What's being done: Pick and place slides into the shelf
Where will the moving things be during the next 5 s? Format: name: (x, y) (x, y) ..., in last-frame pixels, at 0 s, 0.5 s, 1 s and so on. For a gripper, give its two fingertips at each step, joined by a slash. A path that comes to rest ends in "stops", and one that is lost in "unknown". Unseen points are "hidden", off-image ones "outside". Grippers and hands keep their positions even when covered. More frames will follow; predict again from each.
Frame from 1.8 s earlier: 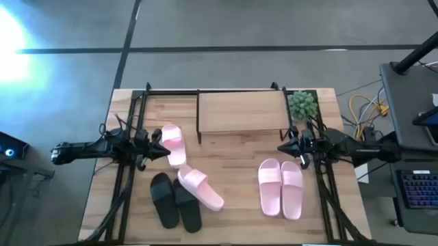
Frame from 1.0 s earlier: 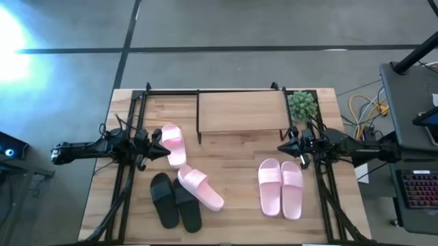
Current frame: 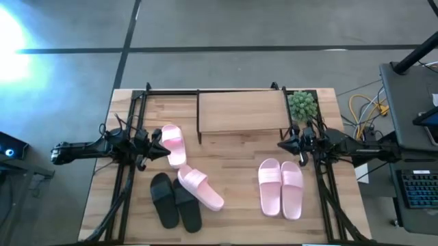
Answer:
robot's left gripper: (170, 153)/(170, 154) (170, 153)/(170, 153) (170, 153)/(170, 154) (170, 152)/(170, 152) (169, 150)/(169, 150) (167, 149)/(167, 149) (163, 146)/(163, 146) (164, 147)/(164, 147) (170, 149)/(170, 149) (175, 147)/(175, 147) (176, 143)/(176, 143)
robot's right gripper: (277, 141)/(277, 141) (279, 138)/(279, 138) (288, 141)/(287, 141) (267, 156)/(267, 156) (286, 181)/(286, 181) (289, 192)/(289, 192) (280, 198)/(280, 198) (280, 201)/(284, 195) (293, 197)/(297, 190) (296, 183)/(299, 176) (289, 179)/(292, 173)

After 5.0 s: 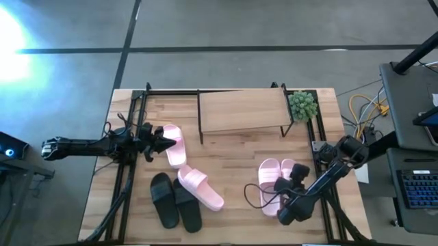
pink slide sandal: (291, 187) (289, 184) (277, 171) (273, 156) (272, 149) stops
robot's right gripper: (289, 179)/(292, 173) (289, 171)/(289, 171) (273, 167)/(273, 167) (270, 143)/(270, 143) (267, 137)/(267, 137) (271, 136)/(271, 136) (274, 140)/(275, 135) (266, 156)/(267, 148) (264, 180)/(264, 172) (261, 184)/(262, 177) (260, 188)/(262, 180)

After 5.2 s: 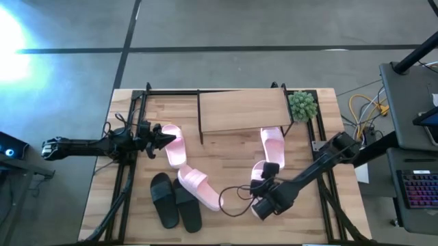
pink slide sandal: (261, 188) (261, 187) (253, 199) (251, 176) (252, 165) stops
robot's left gripper: (176, 138)/(176, 138) (176, 138)/(176, 138) (176, 138)/(176, 138) (177, 138)/(177, 138) (177, 138)/(177, 138) (177, 138)/(177, 138) (174, 137)/(174, 137) (178, 146)/(178, 146) (201, 158)/(201, 158) (225, 168)/(225, 168) (236, 174)/(236, 174)
robot's right gripper: (261, 184)/(262, 176) (260, 179)/(261, 177) (252, 186)/(252, 185) (246, 161)/(246, 160) (250, 154)/(250, 152) (251, 157)/(253, 151) (268, 152)/(271, 151) (273, 155)/(273, 155) (284, 162)/(284, 162) (280, 174)/(280, 174) (280, 174)/(280, 174)

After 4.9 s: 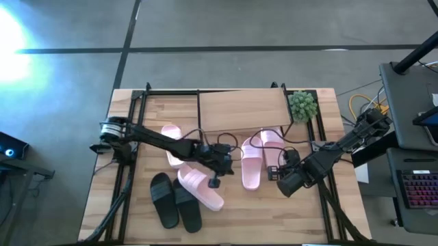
pink slide sandal: (252, 163) (252, 163) (252, 163) (252, 159) (252, 152) (253, 146) stops
robot's left gripper: (235, 173)/(235, 173) (243, 171)/(243, 171) (227, 166)/(227, 166) (215, 157)/(215, 157) (214, 158)/(214, 158) (228, 160)/(228, 160) (243, 153)/(243, 153) (241, 141)/(241, 141) (244, 142)/(244, 142) (240, 164)/(240, 164) (228, 158)/(228, 158)
robot's right gripper: (280, 173)/(280, 173) (277, 185)/(277, 185) (259, 199)/(259, 199) (249, 189)/(249, 189) (251, 175)/(251, 175) (281, 170)/(281, 170) (282, 171)/(282, 171) (284, 168)/(284, 168) (285, 167)/(285, 167) (287, 169)/(287, 169) (272, 183)/(272, 183)

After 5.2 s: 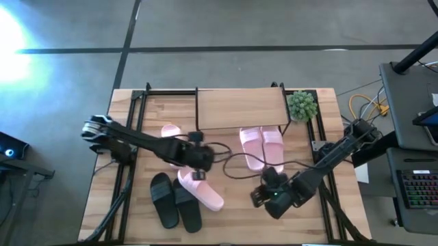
pink slide sandal: (200, 187) (200, 187) (200, 187) (200, 187) (200, 187) (218, 180) (238, 166) (247, 136) (256, 106) (260, 103) (263, 107)
robot's left gripper: (208, 155)/(208, 155) (176, 161)/(176, 161) (170, 171)/(170, 171) (166, 174)/(167, 179) (167, 175)/(168, 180) (167, 175)/(168, 180) (170, 173)/(171, 178) (172, 170)/(173, 175) (176, 160)/(178, 165) (176, 159)/(178, 163) (177, 156)/(179, 161)
robot's right gripper: (254, 188)/(254, 188) (240, 184)/(243, 181) (221, 180)/(225, 172) (212, 181)/(213, 171) (198, 182)/(198, 172) (207, 174)/(207, 174) (243, 146)/(243, 146) (264, 98)/(264, 98) (260, 89)/(260, 89) (260, 99)/(261, 96) (257, 101)/(261, 95)

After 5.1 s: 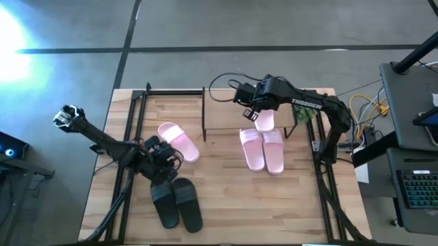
pink slide sandal: (264, 107) (263, 108) (263, 108) (263, 108) (263, 108) (263, 108) (263, 108) (262, 108) (254, 109) (247, 109) (245, 111)
robot's left gripper: (177, 154)/(179, 158) (169, 139)/(172, 143) (171, 136)/(173, 140) (171, 138)/(173, 142) (171, 138)/(173, 142) (166, 134)/(169, 138) (162, 128)/(165, 132) (163, 129)/(166, 132) (163, 129)/(166, 133) (167, 130)/(170, 134) (167, 131)/(171, 134)
robot's right gripper: (256, 100)/(260, 94) (258, 97)/(262, 91) (266, 93)/(273, 87) (266, 97)/(273, 91) (268, 105)/(273, 97) (264, 108)/(267, 100) (261, 102)/(263, 93) (260, 97)/(261, 96) (255, 97)/(255, 97) (246, 97)/(246, 97) (244, 101)/(245, 98)

